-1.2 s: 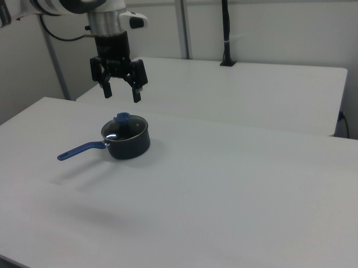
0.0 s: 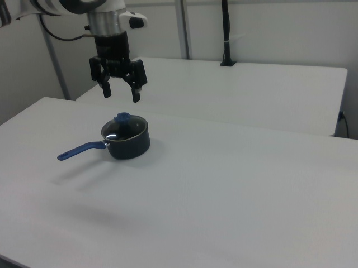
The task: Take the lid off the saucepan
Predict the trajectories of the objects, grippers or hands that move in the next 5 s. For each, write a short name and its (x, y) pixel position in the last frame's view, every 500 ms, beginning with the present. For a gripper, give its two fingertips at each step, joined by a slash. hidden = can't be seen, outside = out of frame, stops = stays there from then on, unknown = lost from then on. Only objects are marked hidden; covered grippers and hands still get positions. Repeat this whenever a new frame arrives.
glass lid with blue knob: (124, 127) (124, 127) (124, 127) (124, 127) (124, 127) (124, 127) (124, 126) (124, 126) (127, 125) (142, 122) (157, 118)
gripper: (135, 101)/(109, 97) (139, 99)/(117, 94) (129, 103)/(108, 98) (127, 116)/(106, 112) (125, 118)/(105, 115) (131, 118)/(111, 115) (130, 119)/(113, 117) (128, 120)/(116, 118) (129, 118)/(117, 116) (131, 107)/(118, 106) (157, 108)/(144, 107)

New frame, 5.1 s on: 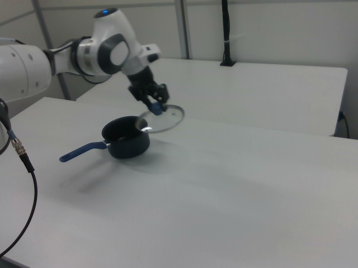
glass lid with blue knob: (160, 118) (160, 144) (155, 166) (142, 182) (137, 187) (133, 189) (129, 192) stops
gripper: (163, 110)/(150, 109) (181, 136)/(166, 134) (158, 162)/(142, 160) (150, 174)/(134, 172) (144, 179)/(129, 177) (135, 183)/(120, 181) (134, 184)/(118, 181) (134, 184)/(118, 182) (135, 189)/(114, 185) (134, 167)/(109, 163) (133, 118)/(108, 114)

